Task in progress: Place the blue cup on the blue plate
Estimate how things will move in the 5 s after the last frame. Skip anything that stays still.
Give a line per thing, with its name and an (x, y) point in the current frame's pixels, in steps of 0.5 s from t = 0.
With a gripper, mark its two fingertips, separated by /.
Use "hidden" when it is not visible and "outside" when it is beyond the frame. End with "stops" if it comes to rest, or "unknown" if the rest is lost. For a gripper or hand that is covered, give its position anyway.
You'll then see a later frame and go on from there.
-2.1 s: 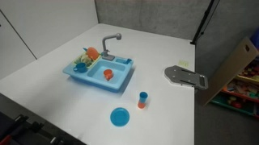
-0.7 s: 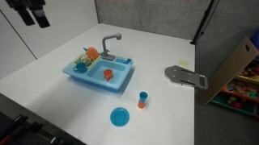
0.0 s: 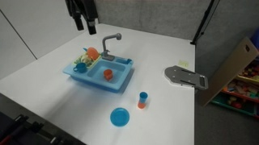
gripper: (92, 34)/(82, 31) (114, 48)/(104, 41) (127, 63)/(118, 55) (130, 66)/(120, 58) (133, 68)/(124, 60) (143, 79)/(133, 69) (147, 89)/(138, 78) (147, 96)/(139, 83) (144, 98)/(136, 86) (143, 97)/(136, 86) (144, 95)/(136, 84)

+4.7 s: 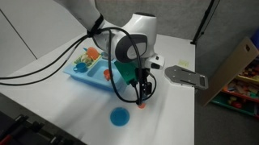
blue cup: (143, 97) (143, 97) (143, 97) (143, 97) (143, 97) (142, 97) (140, 89) (135, 84) (126, 90) (122, 101) (121, 106)
gripper: (144, 97)/(136, 85) (144, 95)/(136, 84) (143, 95)/(135, 84) (143, 95)/(135, 85) (142, 96)/(135, 87) (141, 94)/(139, 92) (141, 89)/(141, 88) (133, 79)/(133, 79) (124, 87)/(123, 87) (119, 101)/(118, 100) (119, 108)/(118, 107)

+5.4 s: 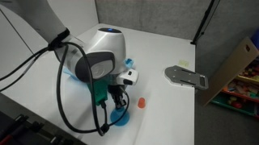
gripper: (118, 109)/(117, 108) (117, 109)/(116, 108) (117, 111)/(116, 110) (119, 112)/(119, 111) (120, 113)/(119, 112) (123, 116)/(118, 108) (126, 111)/(118, 99) (122, 101)/(112, 91) (112, 87)/(100, 78) (97, 73)/(83, 65) (84, 58)/(68, 52)

